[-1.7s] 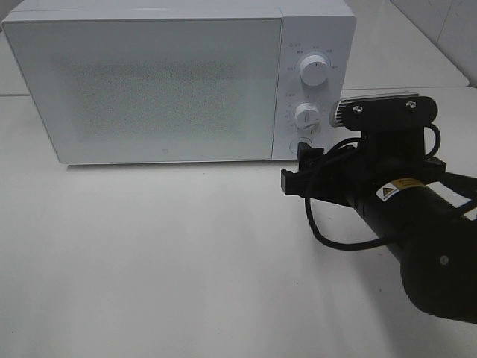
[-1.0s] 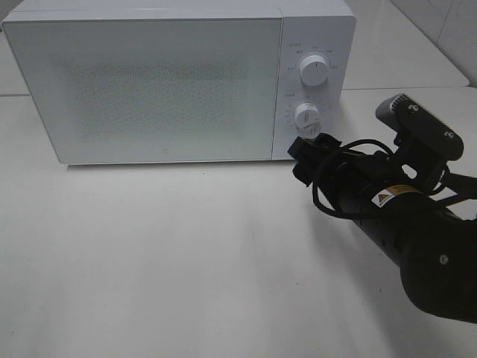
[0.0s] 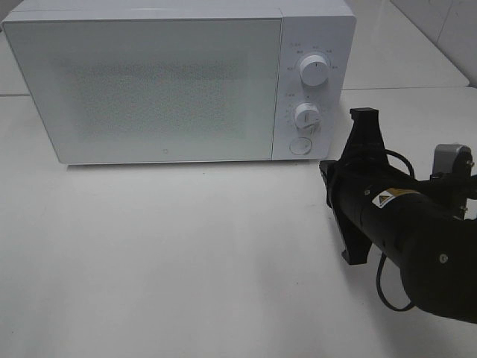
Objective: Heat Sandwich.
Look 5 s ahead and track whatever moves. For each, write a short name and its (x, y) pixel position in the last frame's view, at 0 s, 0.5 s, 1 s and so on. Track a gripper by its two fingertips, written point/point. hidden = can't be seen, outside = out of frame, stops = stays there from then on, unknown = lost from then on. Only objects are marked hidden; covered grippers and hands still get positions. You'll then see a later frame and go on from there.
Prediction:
white microwave door: (153, 91) (153, 91) (153, 91) (153, 91) (153, 91) (153, 91) (153, 91) (144, 101) (122, 127) (100, 153) (86, 169)
black robot gripper: (321, 163)/(323, 168) (311, 168)/(312, 172) (304, 166)/(305, 170) (301, 153)/(302, 158) (299, 145)/(300, 150) (299, 144)/(299, 149) (298, 144)/(299, 148) (298, 143)/(299, 148) (299, 144)/(300, 148) (299, 144)/(300, 148) (302, 146)/(303, 151)

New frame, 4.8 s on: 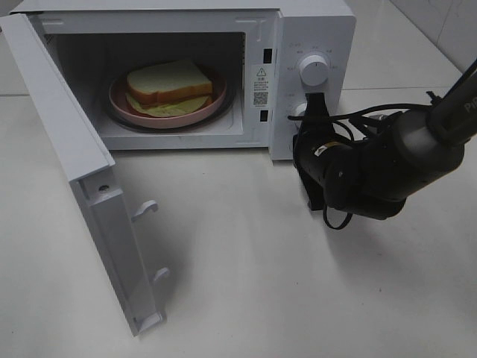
black robot gripper: (300, 144)/(300, 148) (306, 150)/(307, 154) (312, 156)/(314, 160) (307, 193)/(309, 198) (319, 214)/(322, 219) (329, 207)/(335, 213) (348, 181)/(357, 213) (361, 150)/(383, 212) (350, 133)/(376, 209) (324, 124)/(345, 207) (275, 113)/(294, 191)

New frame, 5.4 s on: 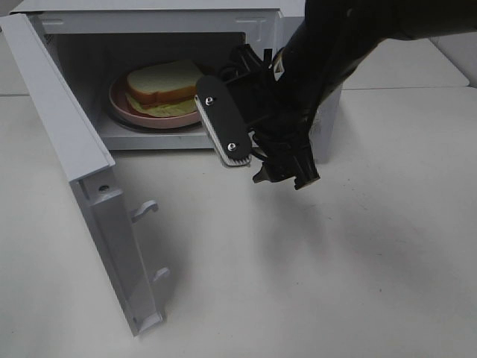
pink plate: (168, 97) (168, 97) (168, 97) (168, 97) (168, 97) (168, 97) (179, 98) (182, 101) (177, 106) (168, 112) (167, 110)
sandwich: (169, 88) (169, 88) (169, 88) (169, 88) (169, 88) (169, 88) (179, 90) (182, 94) (178, 99) (170, 104) (170, 102)
black robot gripper: (235, 106)/(253, 180) (205, 95)/(219, 162) (188, 88)/(199, 148) (179, 83)/(187, 139) (179, 83)/(186, 134) (182, 104)/(187, 131) (189, 116)/(191, 126) (193, 121)/(194, 128) (196, 127)/(198, 133) (199, 133)/(201, 139) (203, 132)/(205, 139)

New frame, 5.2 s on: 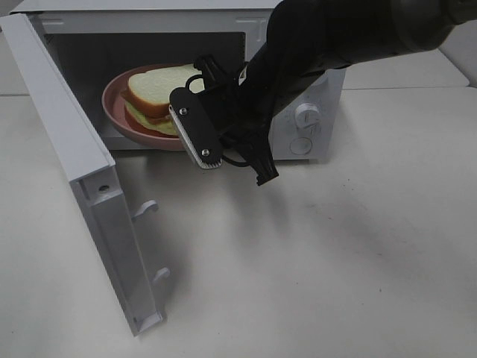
pink plate: (168, 108) (187, 114) (210, 125) (239, 136) (279, 144) (343, 137) (407, 130) (469, 119) (476, 96) hidden hidden
sandwich: (171, 99) (191, 105) (214, 115) (245, 124) (286, 132) (348, 125) (410, 119) (469, 106) hidden hidden hidden
black robot gripper: (208, 130)/(210, 137) (232, 137)/(235, 144) (261, 150)/(263, 159) (296, 168)/(297, 178) (334, 188)/(324, 201) (390, 183)/(385, 195) (447, 178)/(445, 189) outside outside outside outside

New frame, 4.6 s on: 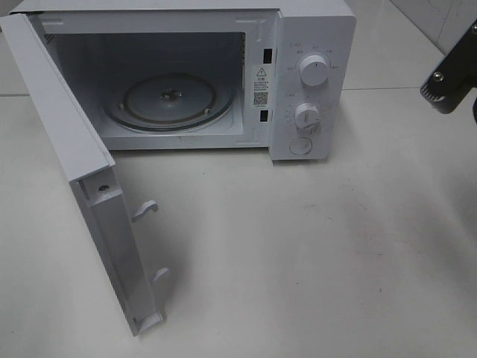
pink plate: hidden hidden hidden hidden (476, 190) (473, 206) (465, 219) (460, 224) (455, 229) stops
sandwich: hidden hidden hidden hidden hidden (473, 199) (465, 212) (460, 217) (455, 222) stops
black robot gripper: outside outside (476, 164)/(476, 172) (471, 179)/(473, 186) (446, 201)/(446, 209) (428, 218)/(426, 227) (416, 230)/(412, 241) (417, 230)/(404, 249) (418, 230)/(397, 257) (420, 207)/(399, 242) (432, 201)/(418, 240)

